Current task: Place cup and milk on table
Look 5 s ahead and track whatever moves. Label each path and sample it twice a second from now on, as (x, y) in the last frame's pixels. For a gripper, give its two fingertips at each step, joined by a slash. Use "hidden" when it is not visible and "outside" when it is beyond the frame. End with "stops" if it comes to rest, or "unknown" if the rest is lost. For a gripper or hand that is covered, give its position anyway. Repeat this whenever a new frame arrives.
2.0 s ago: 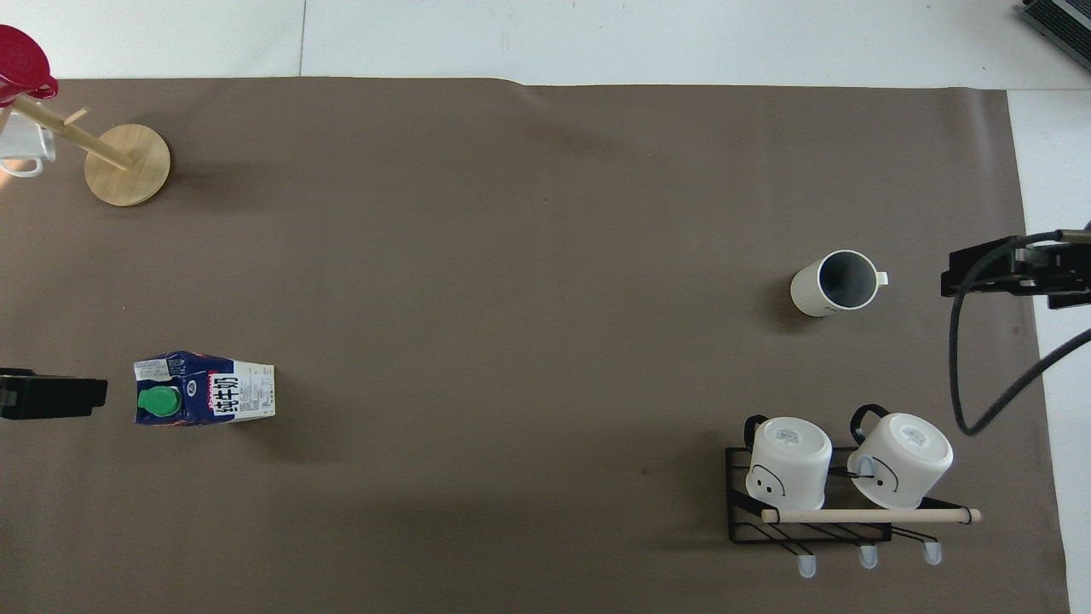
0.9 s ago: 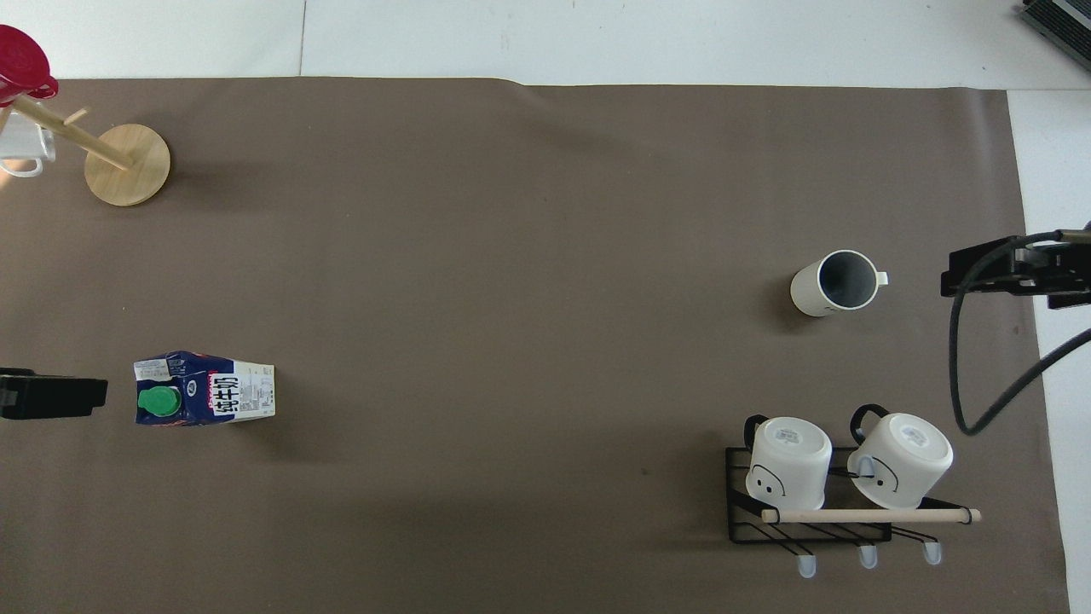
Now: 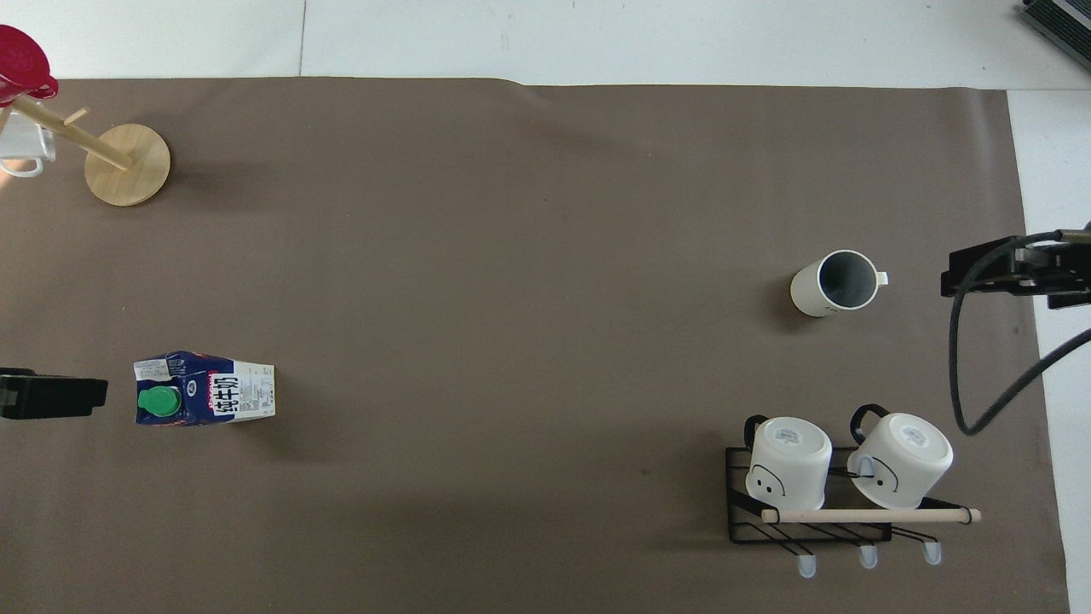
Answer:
robot's right gripper: (1050, 296)/(949, 284) (1050, 297)/(949, 286) (1049, 298)/(948, 286) (1049, 298)/(948, 287) (1047, 294)/(946, 283) (1042, 291)/(942, 280) (1010, 280)/(916, 271) (971, 270)/(884, 262) (922, 264)/(844, 260) (887, 267)/(816, 264) (870, 266)/(803, 265)

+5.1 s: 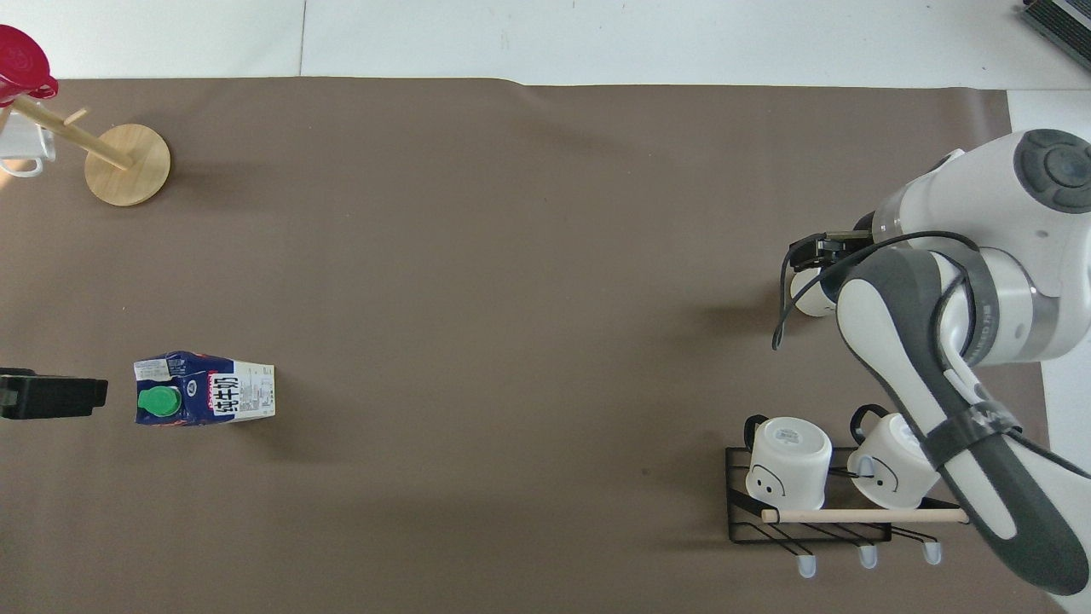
white cup with dark interior: (837, 283) (837, 283) (837, 283) (837, 283) (831, 275) (770, 278) (723, 283) hidden hidden hidden hidden
robot's left gripper: (94, 392)/outside (94, 392)/outside (94, 392)/outside (94, 392)/outside (93, 394)/outside (91, 398)/outside (93, 398)/outside (142, 388)/(47, 383) (200, 397)/(120, 392) (210, 397)/(134, 392) (207, 398)/(141, 392)
robot's right gripper: (863, 267)/(797, 265) (845, 284)/(783, 282) (831, 289)/(789, 288) (811, 289)/(808, 289) (811, 278)/(808, 278) (759, 269)/(756, 269) (651, 297)/(648, 297) (575, 328)/(572, 328) (492, 363)/(489, 363) (465, 376)/(462, 376) (463, 373)/(460, 373)

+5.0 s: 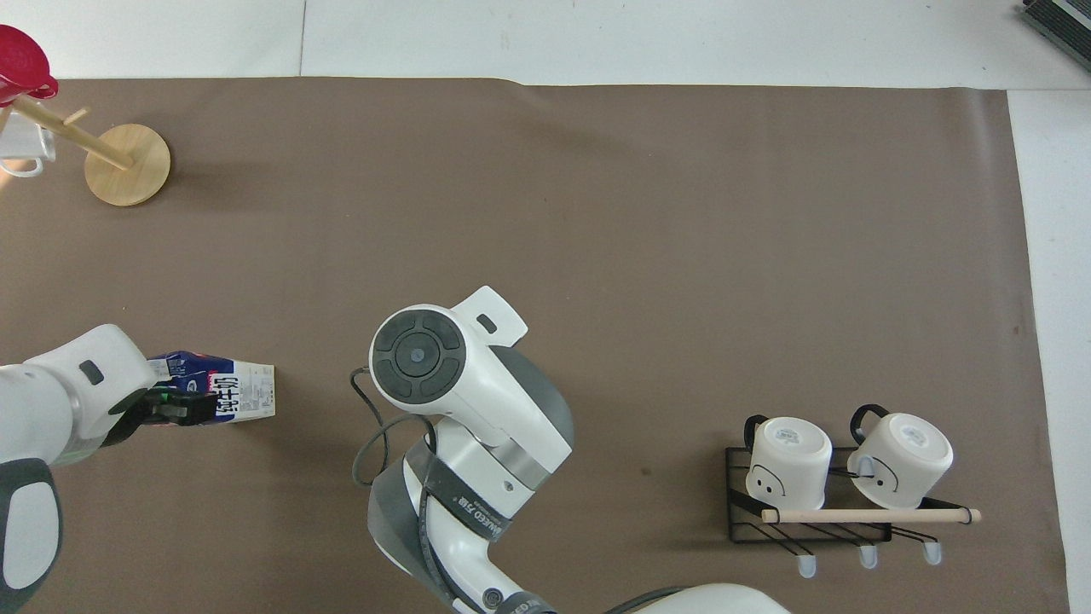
blue milk carton with green cap: (205, 389) (199, 387) (182, 372) (239, 371) (320, 369) (359, 360) (374, 364) (379, 370) stops
robot's left gripper: (207, 398)/(141, 392) (194, 393)/(151, 389) (168, 378)/(123, 374) (236, 375)/(188, 375) (317, 374)/(271, 376) (359, 355)/(319, 357) (376, 365)/(339, 367) (383, 368)/(335, 370) (385, 369)/(304, 371) (200, 335)/(96, 332) (95, 337)/outside
robot's right gripper: (463, 373)/(460, 373) (466, 372)/(459, 372) (494, 359)/(436, 355) (611, 286)/(537, 269) (780, 246)/(702, 222) (948, 243)/(862, 221) (1012, 286)/(914, 267) (1026, 312)/(923, 295) stops

